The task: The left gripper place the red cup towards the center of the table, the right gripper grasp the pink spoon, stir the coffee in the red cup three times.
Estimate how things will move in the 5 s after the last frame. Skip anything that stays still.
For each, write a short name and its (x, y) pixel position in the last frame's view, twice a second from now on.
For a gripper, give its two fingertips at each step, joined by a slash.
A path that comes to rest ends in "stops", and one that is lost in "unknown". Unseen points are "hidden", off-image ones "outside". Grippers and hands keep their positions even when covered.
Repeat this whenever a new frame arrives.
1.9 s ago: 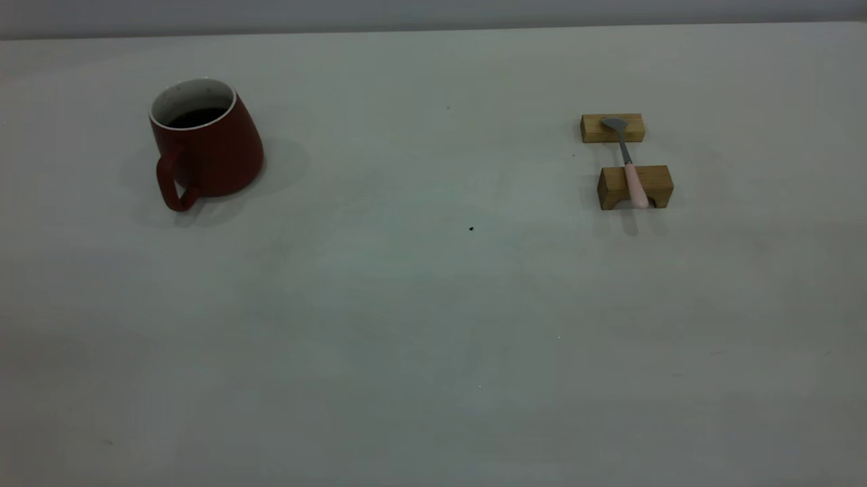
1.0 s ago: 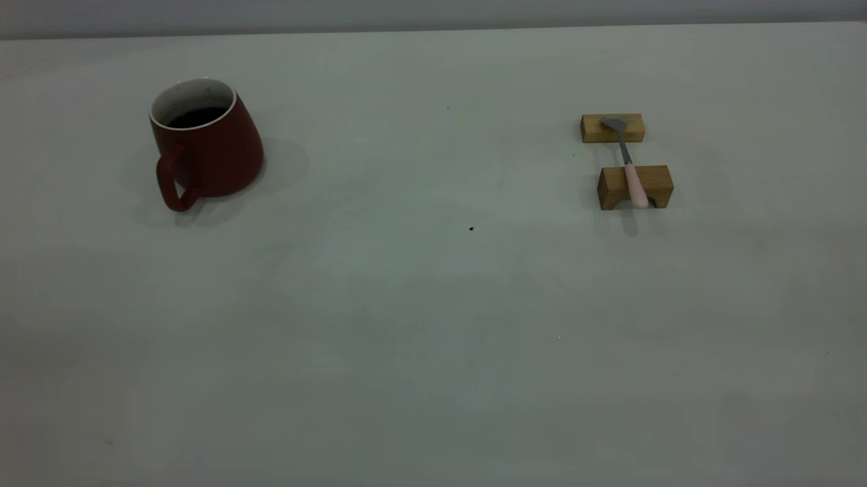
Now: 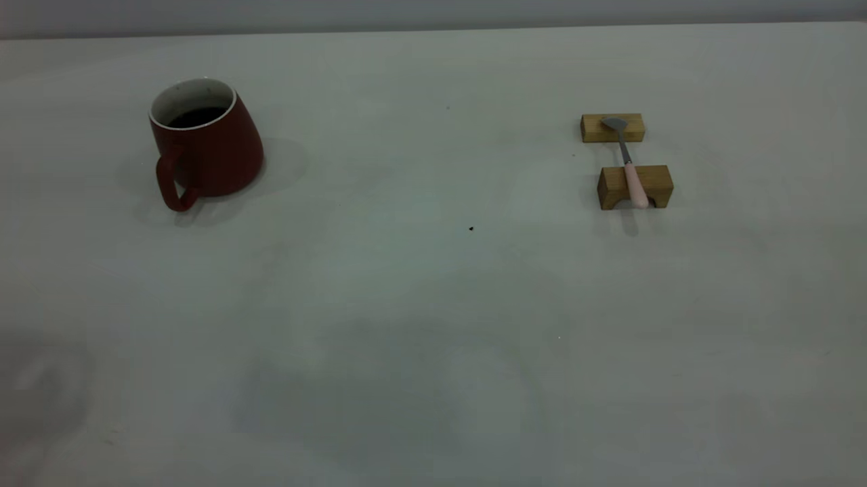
red cup: (207, 141) (207, 141) (207, 141) (207, 141) (209, 141) (261, 133) (314, 124) (312, 131) (305, 135) stops
robot's left gripper: outside outside/(23, 77) (102, 135)/(172, 142) (152, 161)/(207, 168) (171, 167)/(197, 170) (214, 156)/(236, 162) (285, 150)/(305, 157) (282, 166)/(302, 173) (254, 171)/(274, 177) (256, 172)/(276, 179) (259, 174)/(285, 184)

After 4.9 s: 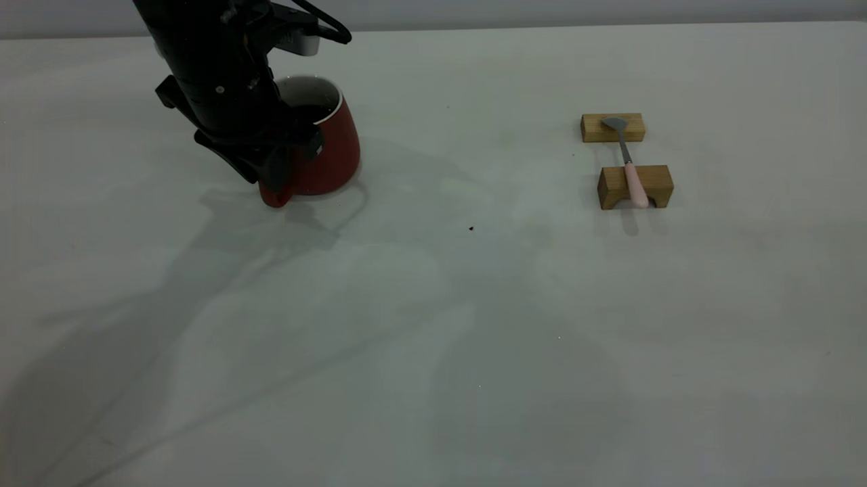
robot's left gripper: (262, 174)/(283, 182) (205, 93)/(264, 121) outside outside outside outside outside stops
robot's right gripper: outside outside outside outside outside outside outside outside outside (655, 155)/(723, 145) (616, 183)/(677, 172)

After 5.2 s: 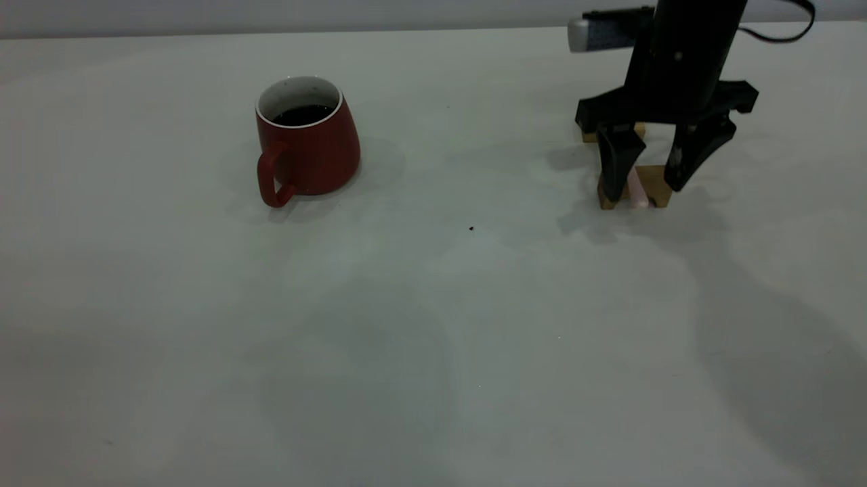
pink-handled spoon: (627, 162) (638, 156) (608, 19) hidden (298, 1) (274, 48) (270, 66) (283, 76) (289, 77) (292, 75) (280, 70)
robot's right gripper: (612, 193)/(671, 183) (635, 209)/(669, 202) (573, 29)/(588, 32) outside outside outside (221, 18)/(216, 28) (261, 16)/(256, 25) (253, 15)/(250, 27) (234, 36)/(230, 46) (242, 23)/(241, 36)

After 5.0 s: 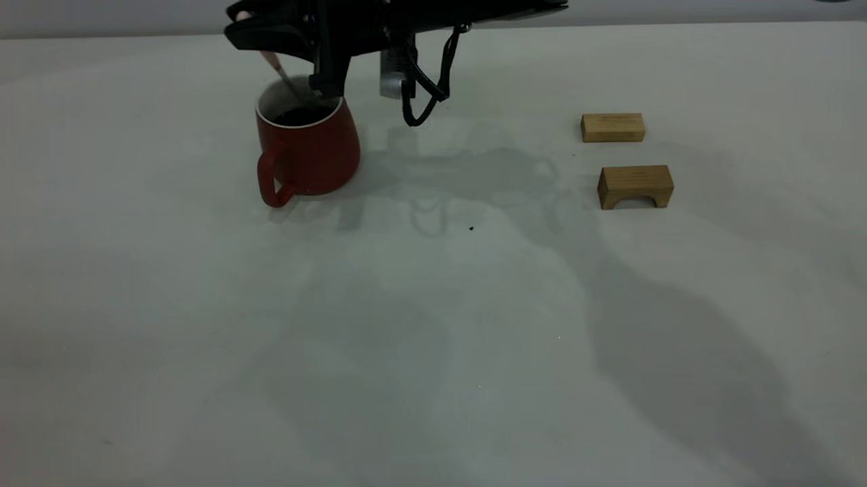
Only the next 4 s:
pink-handled spoon: (280, 70) (278, 80) (282, 95) (297, 118) (307, 133) stops
robot's right gripper: (242, 23)/(241, 36) (233, 24)/(232, 37) (240, 44)/(239, 58) (239, 28)/(240, 85) outside outside outside outside outside

